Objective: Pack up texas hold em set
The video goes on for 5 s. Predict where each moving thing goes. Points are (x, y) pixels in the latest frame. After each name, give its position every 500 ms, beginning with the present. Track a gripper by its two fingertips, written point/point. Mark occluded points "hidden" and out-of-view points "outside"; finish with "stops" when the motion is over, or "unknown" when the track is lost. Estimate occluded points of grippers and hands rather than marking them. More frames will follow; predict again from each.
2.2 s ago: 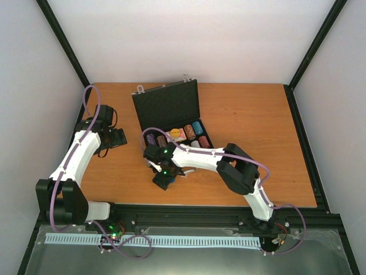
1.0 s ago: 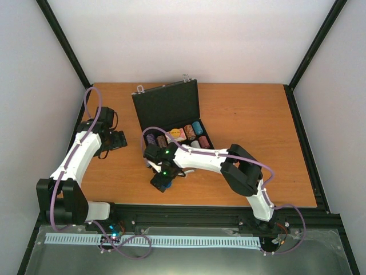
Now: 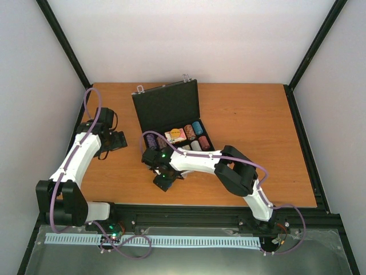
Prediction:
robot's right gripper: (163, 188)/(173, 176) (165, 187)/(171, 179) (161, 183)/(169, 173) (163, 189)/(175, 173) (161, 190)/(172, 176) (160, 196)/(171, 180) (162, 191)/(173, 174) (163, 189)/(173, 172) (157, 199)/(166, 183) (163, 190)/(173, 171) (165, 188)/(174, 169)

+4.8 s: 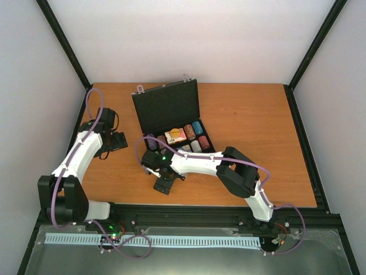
black poker set case: (173, 125) (171, 116) (171, 112) stops
robot's right gripper: (164, 189)/(173, 170) (172, 171)/(184, 156) (172, 176)/(184, 161) (172, 175)/(185, 160) (176, 172)/(186, 161) (180, 173)/(187, 165) (178, 174)/(188, 163) (176, 172)/(185, 163) (177, 171)/(184, 164) (178, 163)/(185, 156) (177, 139)/(184, 133)

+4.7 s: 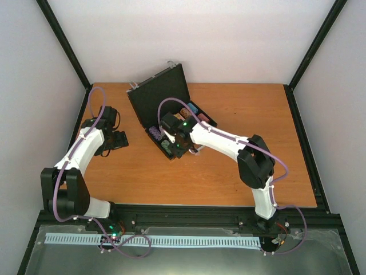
black poker set case: (171, 112) (171, 112) (171, 112) (171, 112) (171, 112) (171, 112) (172, 113) (178, 123) (181, 128) stops
robot's left gripper: (101, 150)/(123, 144) (102, 150)/(123, 144) (102, 151)/(123, 145) (102, 146)/(123, 139) (96, 120)/(117, 111) (102, 96)/(119, 84) (120, 105)/(133, 91) (144, 118)/(158, 106) (144, 117)/(158, 105) (150, 106)/(165, 97) (153, 112)/(167, 104)
robot's right gripper: (176, 153)/(184, 146) (181, 137)/(189, 131) (179, 138)/(189, 131) (177, 136)/(193, 125) (184, 125)/(202, 115) (192, 122)/(212, 113) (200, 124)/(220, 115) (206, 125)/(227, 117) (204, 121)/(226, 115) (194, 140)/(202, 138) (192, 148)/(193, 148)

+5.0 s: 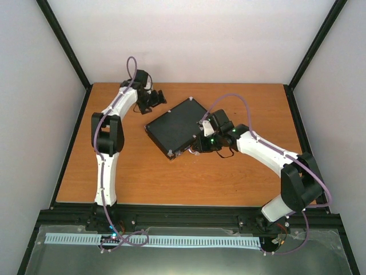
robot's left gripper: (152, 110)/(167, 102) (154, 117)/(168, 109) stops
robot's right gripper: (193, 148)/(194, 148) (182, 152)/(188, 153) (180, 154)/(185, 154) (179, 156)/(183, 157) (187, 166)/(190, 167) (183, 151)/(189, 153) (181, 151)/(184, 153) (180, 150)/(183, 152) (182, 152)/(186, 155) stops

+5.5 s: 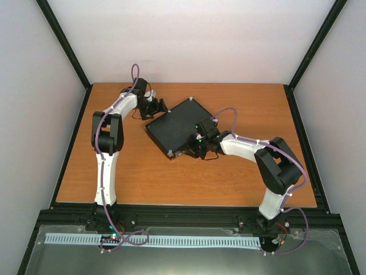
robot's right gripper: (182, 150)/(184, 152) (182, 152)/(182, 152) (186, 162)/(186, 163) (189, 166)/(189, 166) (185, 161)/(185, 161) (182, 156)/(183, 156) (180, 157)/(180, 157) (179, 157)/(180, 157) (177, 153)/(177, 153) (183, 153)/(183, 153) (210, 134)/(210, 134)

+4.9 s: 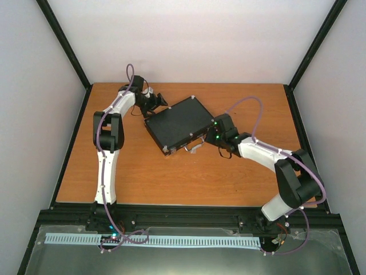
robot's left gripper: (155, 114)/(167, 105) (155, 114)/(167, 105) (154, 111)/(165, 101) (157, 106)/(166, 94) stops
robot's right gripper: (208, 136)/(208, 136) (213, 128)/(213, 128) (210, 126)/(210, 126) (217, 138)/(217, 139) (211, 123)/(211, 123) (211, 131)/(211, 131) (210, 133)/(210, 133) (211, 133)/(211, 134) (207, 128)/(207, 128) (210, 131)/(210, 131) (211, 125)/(212, 126)

